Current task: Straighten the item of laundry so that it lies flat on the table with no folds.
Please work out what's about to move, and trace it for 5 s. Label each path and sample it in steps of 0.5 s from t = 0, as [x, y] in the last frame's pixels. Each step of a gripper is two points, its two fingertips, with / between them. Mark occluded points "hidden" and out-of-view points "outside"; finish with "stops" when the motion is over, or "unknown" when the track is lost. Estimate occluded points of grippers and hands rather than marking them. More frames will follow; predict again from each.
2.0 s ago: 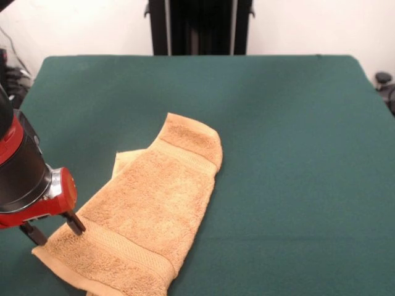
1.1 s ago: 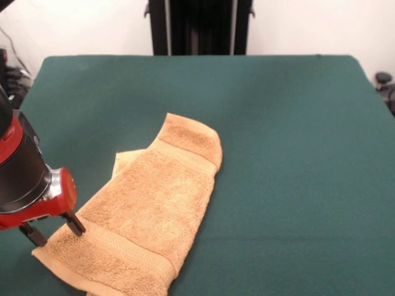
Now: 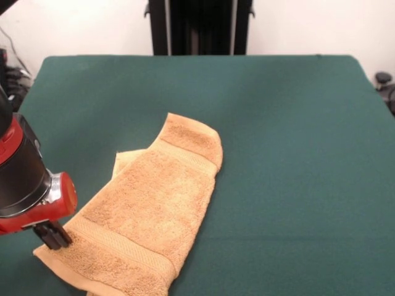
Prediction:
gripper: [68, 246]/[68, 246] [81, 245]/[60, 251] [85, 244]/[57, 253] [84, 244]/[56, 253] [71, 242]/[41, 250] [60, 239]/[28, 248] [74, 244]/[44, 253] [99, 251]/[71, 260] [99, 252]/[71, 261] [99, 252]/[71, 261] [87, 257]/[87, 257]

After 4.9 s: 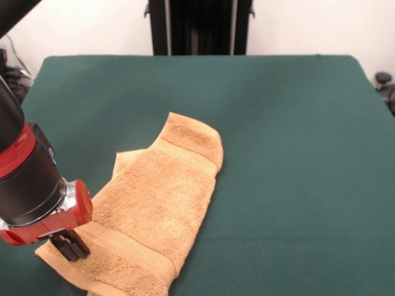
gripper: [89, 256]/[83, 258] [87, 257]/[87, 257] [88, 257]/[88, 257] [108, 253]/[80, 262] [109, 252]/[81, 262] [107, 251]/[79, 260] [77, 242]/[46, 251] [35, 239]/outside [41, 250]/[8, 257] [59, 259]/[31, 266] [67, 254]/[40, 262]

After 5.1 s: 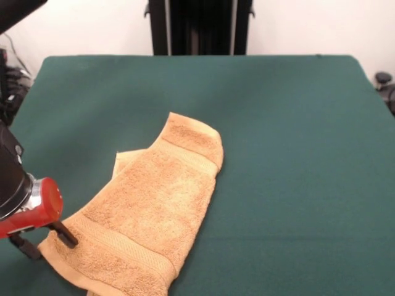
orange towel: [144, 218] [144, 217] [145, 217] [146, 217] [149, 218] [154, 219] [159, 220] stops
gripper: [74, 249]/[47, 257] [85, 237]/[59, 246] [89, 239]/[71, 245] [85, 242]/[85, 242] [100, 239]/[100, 240] [121, 249]/[121, 249] [137, 245]/[137, 245] [138, 241]/[138, 241] [149, 236]/[149, 236] [161, 227]/[160, 227] [163, 224]/[163, 224]

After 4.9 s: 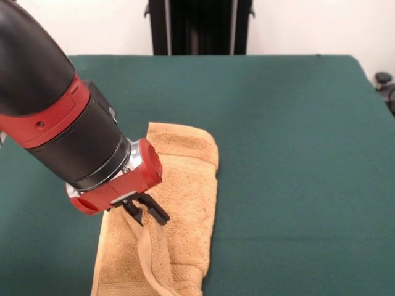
orange towel: [159, 220] [159, 220] [160, 220] [160, 221] [161, 221] [163, 222] [166, 222] [169, 222] [171, 222] [174, 222] [178, 221]
gripper: [163, 224]/[163, 224] [167, 223]/[167, 223] [175, 224]/[175, 224] [179, 228]/[178, 228] [196, 224]/[196, 224] [212, 219]/[211, 219] [222, 215]/[222, 215] [232, 220]/[231, 220] [235, 216]/[235, 216] [240, 215]/[240, 215] [253, 214]/[252, 214]

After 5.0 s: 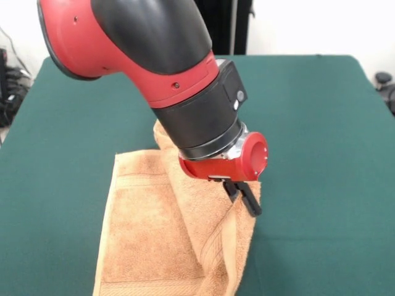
orange towel: [178, 221] [178, 222] [179, 222] [187, 223] [208, 226] [217, 228] [224, 231] [227, 233] stops
gripper: [253, 214]/[252, 214] [248, 219]/[248, 219] [249, 218]/[249, 218] [257, 222]/[257, 221] [304, 240]/[304, 240] [324, 243]/[324, 243] [327, 244]/[321, 243] [341, 248]/[308, 242] [339, 250]/[306, 244] [317, 245]/[284, 239] [264, 187]/[231, 183]

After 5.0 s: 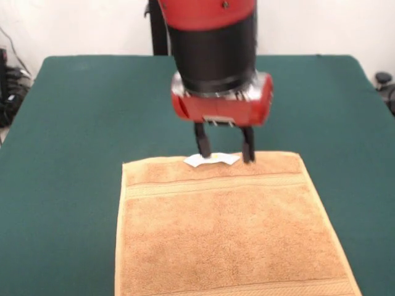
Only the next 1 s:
gripper: [255, 175]/[223, 171] [214, 129]/[182, 124] [187, 130]/[151, 123]

